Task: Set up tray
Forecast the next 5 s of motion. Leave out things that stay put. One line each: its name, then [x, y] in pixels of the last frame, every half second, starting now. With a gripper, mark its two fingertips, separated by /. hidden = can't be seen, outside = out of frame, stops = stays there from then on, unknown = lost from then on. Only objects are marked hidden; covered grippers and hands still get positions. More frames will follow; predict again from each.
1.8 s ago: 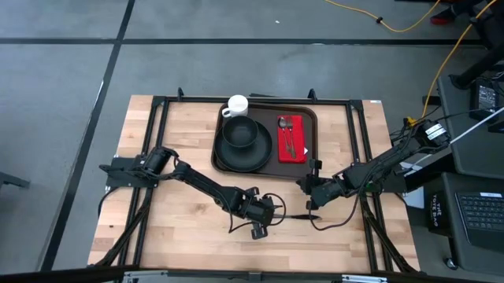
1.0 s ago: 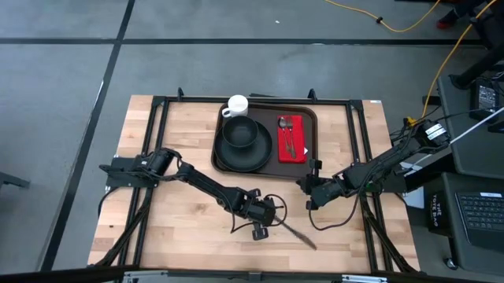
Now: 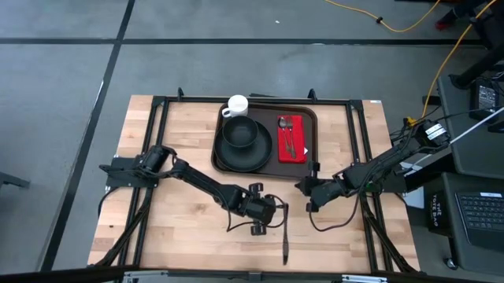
robot's right gripper: [295, 187]/[295, 186] [293, 198]/[293, 198] [291, 208]/[288, 203] [292, 212]/[288, 208] [291, 215]/[287, 210] [287, 213]/[283, 208] [289, 216]/[285, 212] [288, 218]/[283, 214] [288, 220]/[283, 216] stops

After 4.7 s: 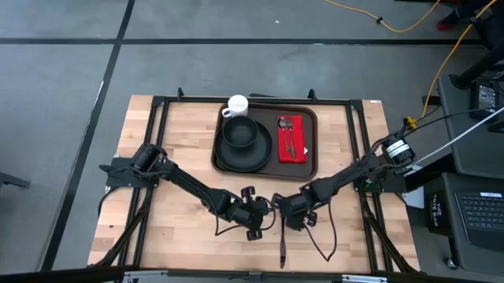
metal table knife: [283, 237] [277, 232] [271, 228] [267, 222] [264, 217] [261, 211] [264, 210] [270, 209] stops
robot's left gripper: [265, 214]/[265, 214] [265, 215]/[265, 215] [265, 216]/[265, 216] [261, 214]/[261, 215] [254, 215]/[254, 215] [250, 215]/[251, 215] [250, 216]/[250, 217] [249, 215]/[249, 215] [247, 213]/[247, 213] [242, 215]/[242, 215] [242, 214]/[242, 214]
robot's right gripper: [287, 220]/[281, 217] [287, 221]/[282, 218] [286, 218]/[283, 215] [283, 212]/[282, 210] [278, 210]/[278, 208] [276, 210]/[275, 208] [275, 206]/[274, 204] [283, 207]/[283, 207] [291, 213]/[291, 213] stops

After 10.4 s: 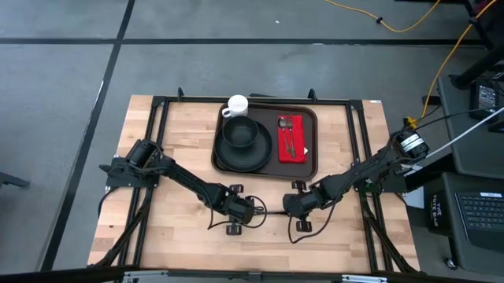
metal table knife: [273, 212] [273, 211] [273, 208] [273, 206] [273, 206] [273, 206] [273, 206] [273, 206] [273, 206] [272, 206] [266, 201]
robot's left gripper: [244, 212]/[244, 215] [245, 210]/[245, 213] [246, 208]/[246, 211] [247, 206]/[247, 209] [247, 206]/[247, 209] [247, 205]/[247, 208] [248, 205]/[248, 209] [250, 206]/[249, 209] [249, 206]/[249, 209] [253, 206]/[253, 214] [249, 197]/[247, 206]
robot's right gripper: [289, 213]/[289, 211] [282, 208]/[282, 207] [278, 213]/[277, 209] [273, 214]/[271, 206] [271, 211]/[269, 204] [270, 210]/[269, 203] stops

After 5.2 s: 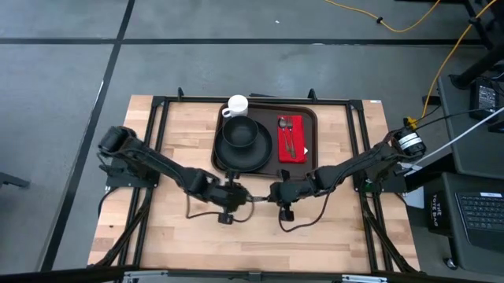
metal table knife: [264, 199] [262, 179] [259, 163] [255, 153] [269, 144] [282, 136] [295, 128] [298, 126] [298, 128] [297, 136] [299, 138]
robot's left gripper: [245, 196]/[244, 203] [228, 181]/[228, 185] [215, 177]/[215, 179] [204, 174]/[204, 174] [203, 158]/[203, 158] [203, 151]/[203, 151] stops
robot's right gripper: [268, 202]/[268, 199] [263, 180]/[263, 177] [262, 167]/[263, 165] [257, 158]/[258, 155] [270, 146]/[272, 144] [290, 138]/[292, 137] [296, 131]/[298, 130] [298, 127]/[300, 127] [296, 130]/[298, 130] [293, 135]/[295, 135] [294, 138]/[296, 139]

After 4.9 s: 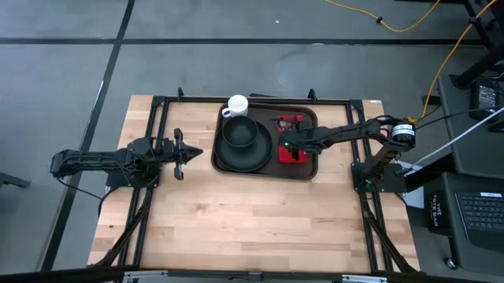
robot's right gripper: [293, 138]/[296, 139] [297, 138]/[299, 139] [296, 138]/[299, 138] [295, 137]/[297, 137] [295, 137]/[299, 138] [295, 136]/[299, 136] [297, 136]/[301, 136] [293, 153]/[293, 153] [289, 156]/[289, 156] [294, 152]/[294, 152] [294, 153]/[294, 151]

